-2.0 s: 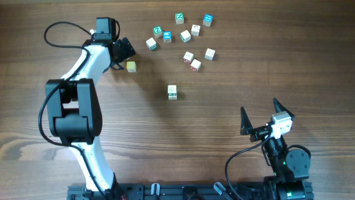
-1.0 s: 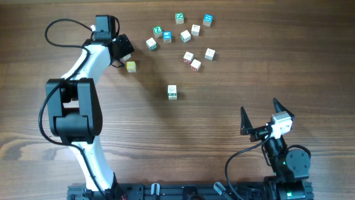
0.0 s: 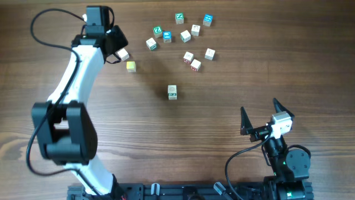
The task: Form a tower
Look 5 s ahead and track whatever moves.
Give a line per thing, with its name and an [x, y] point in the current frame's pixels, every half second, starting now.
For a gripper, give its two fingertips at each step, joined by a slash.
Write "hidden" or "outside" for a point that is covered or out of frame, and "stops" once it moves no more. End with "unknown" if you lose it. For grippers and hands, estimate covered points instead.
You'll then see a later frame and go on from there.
yellow-topped block: [131, 67] [131, 67] hidden hidden hidden [132, 68] [132, 75] [136, 87] [142, 97] [144, 103] [144, 103]
robot's left gripper: [112, 44]/[121, 39] [114, 70]/[125, 65] [122, 66]/[138, 61] [128, 66]/[136, 64] [127, 68]/[136, 66] [124, 64]/[137, 61] [128, 66]/[135, 64] [130, 81]/[136, 79] [139, 96]/[146, 95] [136, 97]/[149, 94] [137, 102]/[145, 100]

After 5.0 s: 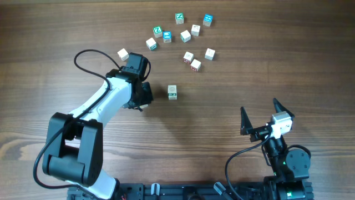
yellow-topped block: [144, 103] [144, 103] [144, 103] [144, 103] [144, 103] [144, 103] [144, 103] [154, 97] [164, 91] hidden hidden
robot's left gripper: [137, 102]/[145, 100] [138, 103]/[147, 100] [138, 102]/[148, 99] [139, 103]/[147, 101] [138, 104]/[148, 101] [138, 105]/[148, 102] [140, 103]/[148, 101] [138, 84]/[146, 82] [161, 79]/[169, 79] [169, 85]/[176, 86] [169, 86]/[176, 86]

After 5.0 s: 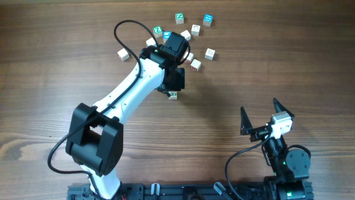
robot's left gripper: [169, 86]/[176, 86] [168, 87]/[176, 87] [167, 87]/[177, 87] [168, 87]/[176, 86] [162, 84]/[182, 83] [131, 65]/[153, 58] [95, 66]/[118, 53] stops
robot's right gripper: [243, 107]/[272, 99] [243, 107]/[272, 99] [243, 107]/[272, 99] [243, 107]/[272, 99] [243, 107]/[272, 99] [243, 107]/[272, 99] [243, 107]/[272, 99] [243, 107]/[272, 99] [242, 107]/[272, 98] [251, 68]/[283, 61] [228, 25]/[254, 28]

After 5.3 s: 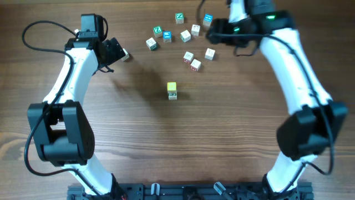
white block with red letter: [196, 65] [196, 65] [196, 65] [196, 65] [196, 65] [197, 67] [197, 71] [196, 74] stops
robot's right gripper: [205, 38]/[222, 40] [189, 62]/[205, 65] [191, 64]/[204, 67] [190, 63]/[204, 66] [191, 63]/[203, 66] [194, 65]/[201, 67] [193, 72]/[200, 73] [191, 76]/[201, 76] [190, 73]/[200, 73] stops

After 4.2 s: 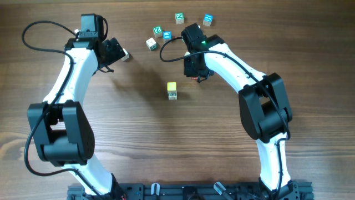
robot's right gripper: [191, 73]/[199, 73] [192, 73]/[199, 73] [192, 73]/[199, 73] [193, 74]/[199, 74] [192, 52]/[200, 52] [168, 76]/[176, 76] [168, 84]/[176, 84] stops

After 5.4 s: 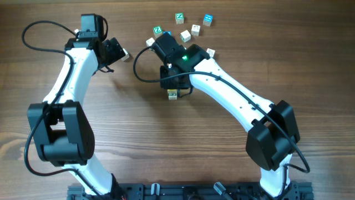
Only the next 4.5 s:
robot's right gripper: [169, 83]/[176, 83] [168, 83]/[177, 82] [167, 83]/[179, 83] [164, 85]/[177, 85] [166, 84]/[179, 84] [158, 69]/[173, 68] [157, 77]/[172, 76] [159, 73]/[176, 72] [165, 81]/[181, 80] [163, 81]/[177, 79]

